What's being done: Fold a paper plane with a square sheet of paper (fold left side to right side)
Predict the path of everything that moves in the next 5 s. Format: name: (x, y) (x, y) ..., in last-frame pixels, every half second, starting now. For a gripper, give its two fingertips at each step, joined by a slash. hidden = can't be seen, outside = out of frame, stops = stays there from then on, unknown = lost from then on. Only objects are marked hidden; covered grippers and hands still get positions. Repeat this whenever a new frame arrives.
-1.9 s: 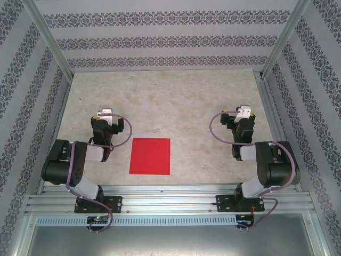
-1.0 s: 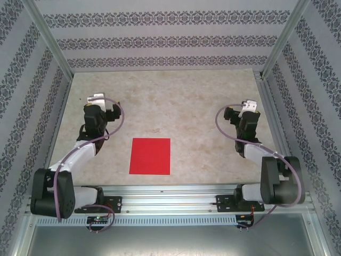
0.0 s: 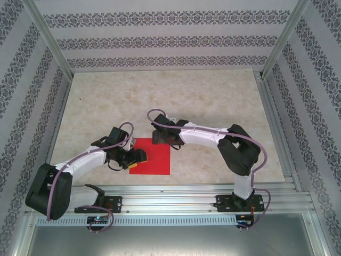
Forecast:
red square paper: (150, 156) (151, 156) (151, 155) (162, 145) (172, 134) (183, 121) (184, 115) (180, 117) (172, 131) (163, 146) (166, 146)
robot's left gripper: (137, 165)/(147, 160) (138, 167)/(147, 162) (139, 166)/(148, 162) (139, 166)/(148, 161) (136, 139)/(146, 135) (149, 119)/(156, 116) (161, 111)/(166, 111) (168, 113)/(168, 113) (155, 139)/(156, 138) (147, 145)/(147, 145) (153, 140)/(158, 139)
robot's right gripper: (158, 139)/(176, 140) (154, 145)/(170, 145) (152, 146)/(167, 147) (147, 151)/(154, 152) (163, 139)/(166, 140) (186, 113)/(188, 113) (182, 111)/(182, 111) (181, 110)/(182, 109) (194, 115)/(206, 117) (180, 136)/(186, 138) (176, 143)/(181, 146)

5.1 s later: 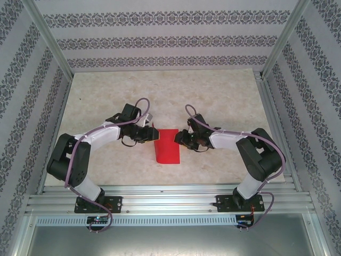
robot's left gripper: (155, 140)/(160, 139) (161, 141)/(164, 140) (162, 142)/(165, 141) (156, 137)/(163, 136) (156, 148)/(165, 146) (158, 148)/(167, 147) stops
robot's right gripper: (175, 141)/(181, 144) (168, 128)/(173, 133) (163, 131)/(165, 133) (170, 134)/(170, 134) (176, 135)/(176, 135) (179, 132)/(184, 135) (188, 133)/(193, 135) (188, 133)/(193, 135) (184, 135)/(188, 137) (176, 145)/(177, 146) (175, 145)/(177, 146)

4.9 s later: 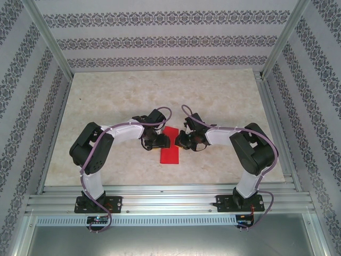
robot's left gripper: (158, 149)/(167, 148) (161, 140)/(169, 140) (169, 142)/(174, 142) (165, 147)/(169, 147) (164, 148)/(168, 148) (164, 148)/(168, 148) (164, 148)/(168, 148) (164, 149)/(168, 150) (165, 154)/(169, 155) (167, 160)/(171, 161) (168, 167)/(172, 169)
robot's right gripper: (175, 145)/(177, 146) (176, 145)/(177, 146) (176, 146)/(177, 146) (176, 146)/(177, 146) (175, 144)/(177, 145) (170, 134)/(171, 135) (168, 134)/(169, 134) (169, 134)/(169, 134) (167, 136)/(168, 136) stops

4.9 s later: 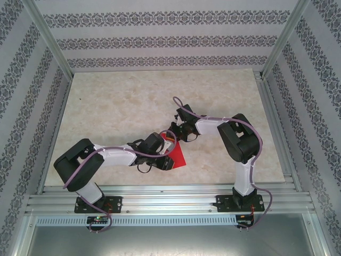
robot's left gripper: (168, 166)/(172, 167) (164, 175)/(168, 177) (160, 151)/(165, 151) (169, 157)/(173, 157) (169, 158)/(173, 158) (169, 158)/(173, 158) (168, 156)/(173, 156) (171, 146)/(177, 146) (165, 147)/(171, 148) (164, 144)/(170, 145) (166, 137)/(172, 137)
robot's right gripper: (167, 137)/(168, 138) (167, 137)/(168, 137) (167, 136)/(168, 137) (167, 136)/(168, 136) (174, 131)/(176, 132) (180, 157)/(181, 158) (179, 162)/(179, 162) stops

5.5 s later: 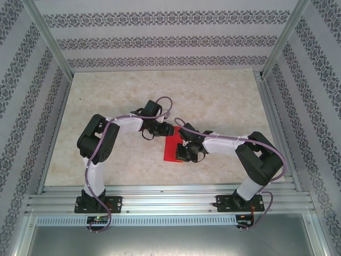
robot's left gripper: (167, 134)/(173, 134) (169, 131)/(175, 130) (172, 126)/(177, 125) (161, 113)/(167, 112) (156, 138)/(161, 137) (160, 149)/(166, 148) (161, 151)/(166, 150) (160, 150)/(166, 149) (162, 146)/(169, 146) (167, 152)/(175, 157) (172, 157)/(180, 166)
robot's right gripper: (178, 160)/(178, 160) (178, 160)/(178, 160) (178, 160)/(178, 160) (177, 154)/(181, 155) (185, 131)/(193, 134) (181, 127)/(189, 130) (182, 127)/(188, 130) (182, 129)/(187, 131) (178, 135)/(183, 138) (179, 142)/(183, 145) (182, 147)/(183, 148)

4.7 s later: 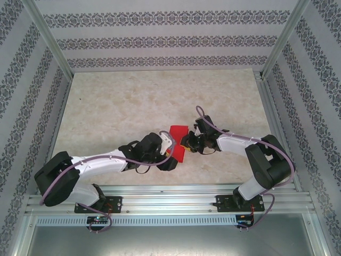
robot's left gripper: (169, 156)/(177, 163) (173, 157)/(182, 166) (177, 156)/(184, 165) (179, 158)/(179, 159) (175, 153)/(175, 153) (172, 149)/(172, 149) (169, 145)/(169, 145) stops
robot's right gripper: (181, 145)/(183, 147) (182, 147)/(183, 147) (181, 146)/(183, 147) (182, 147)/(184, 148) (183, 140)/(190, 145) (188, 143)/(193, 146) (180, 156)/(181, 157) stops

